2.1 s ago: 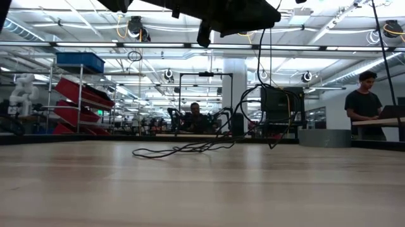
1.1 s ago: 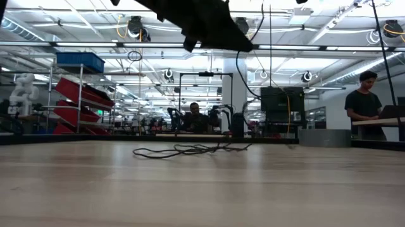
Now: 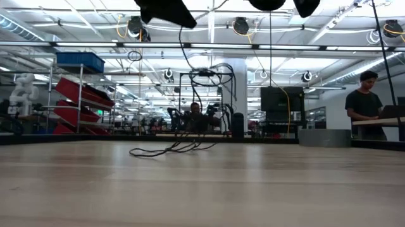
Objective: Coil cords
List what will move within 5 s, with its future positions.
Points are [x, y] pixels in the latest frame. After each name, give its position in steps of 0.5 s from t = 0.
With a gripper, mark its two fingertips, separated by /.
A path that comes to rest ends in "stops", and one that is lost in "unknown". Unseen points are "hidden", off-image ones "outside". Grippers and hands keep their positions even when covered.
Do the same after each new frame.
black cord: [196, 101] [176, 93] [186, 74] [196, 70] [218, 90] [243, 98] [259, 91] [275, 83] [288, 81] [300, 79] [313, 77]
black ring-shaped spool: [267, 1] [251, 16] [234, 23] [224, 16] [223, 10] [224, 8] hidden hidden hidden hidden hidden
robot's left gripper: [200, 22]/[200, 22] [200, 3]/[200, 3] outside outside outside outside [240, 2]/outside [246, 33]/[260, 21] [268, 53]/[287, 45] [266, 64]/[283, 62] [266, 43]/[281, 43]
robot's right gripper: outside [257, 15]/[257, 15] [243, 21]/[243, 21] [238, 15]/[238, 15] [238, 7]/[238, 7] [244, 3]/[244, 3] outside outside outside outside outside

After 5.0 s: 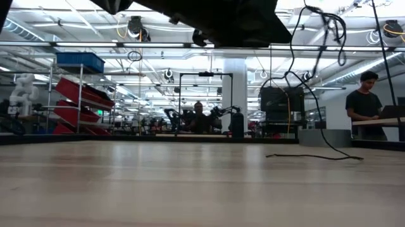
black cord: [313, 77] [315, 79] [314, 79] [315, 79] [315, 79] [315, 79] [307, 78] [289, 75] [234, 76] [139, 95] [79, 136]
robot's left gripper: [266, 43]/[281, 43] [281, 58]/[294, 53] [279, 62]/[293, 56] [280, 65]/[290, 61] [284, 63]/[291, 59] [283, 59]/[295, 51] [285, 62]/[292, 58] [280, 62]/[280, 62] [226, 9]/[226, 9] outside outside

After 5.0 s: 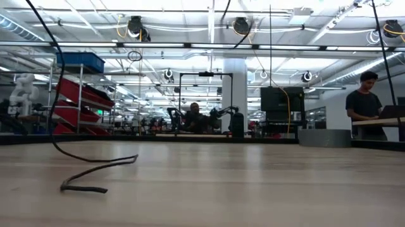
black cord: [79, 136] [79, 136] [159, 136] [240, 136] [303, 136] [301, 137] [301, 138] [299, 138] [298, 139] [296, 141] [275, 134]
robot's left gripper: outside [85, 1]/outside [151, 1]/outside outside [266, 42]/[284, 33] [275, 47]/[291, 38] [280, 44]/[295, 35] [284, 45]/[294, 39] [287, 44]/[294, 40] [294, 43]/[294, 43] [257, 41]/[257, 41]

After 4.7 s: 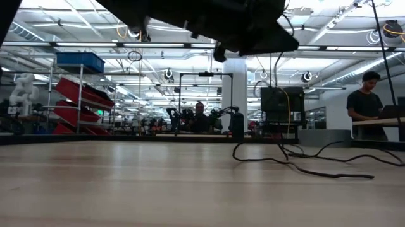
black cord: [294, 142] [263, 129] [209, 129] [190, 127] [191, 126] [199, 129] [207, 131] stops
robot's left gripper: [285, 49]/[285, 49] [238, 28]/[238, 28] [171, 56]/[171, 57] [157, 63]/[157, 65] [156, 60]/[158, 65] outside [253, 2]/outside [261, 18]/[273, 2] [266, 37]/[280, 25] [263, 40]/[275, 31] [260, 54]/[264, 53]

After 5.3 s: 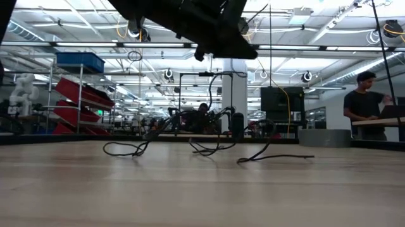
black cord: [206, 131] [199, 123] [199, 125] [199, 124] [199, 122] [199, 122] [193, 115] [188, 108] [187, 106] [187, 107] [195, 109]
black ring-shaped spool: hidden hidden hidden hidden hidden [266, 1] [266, 1] [250, 5] [243, 10] [243, 11] [238, 15]
robot's left gripper: [252, 53]/[253, 53] [220, 45]/[220, 45] [210, 55]/[210, 55] [208, 47]/[208, 47] [206, 46]/[206, 46] [206, 43]/[206, 43] [202, 24]/[202, 24] outside outside [202, 1]/[202, 1] [201, 7]/[201, 7]
robot's right gripper: outside outside outside outside outside outside outside [257, 2]/[257, 2] [252, 7]/[252, 7] [250, 12]/[250, 12] [247, 19]/[247, 19]

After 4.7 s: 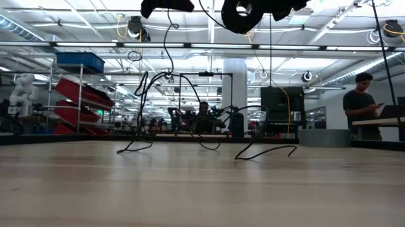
black cord: [187, 107] [200, 111] [214, 114] [227, 118] [237, 123] [245, 126] [242, 123] [246, 125] [247, 122] stops
black ring-shaped spool: [242, 12] [234, 17] [227, 22] [221, 26] [222, 22] [224, 17] [229, 9] [236, 4] [240, 2] [243, 1] [244, 1]
robot's left gripper: [199, 11]/[199, 11] outside outside outside outside outside outside outside outside [217, 22]/[236, 7] [230, 4]/outside
robot's right gripper: [250, 8]/[250, 8] [243, 30]/[243, 30] [234, 25]/[234, 25] [235, 22]/[235, 22] [236, 20]/[236, 20] [238, 14]/[238, 14] [245, 6]/[245, 6] outside outside stops

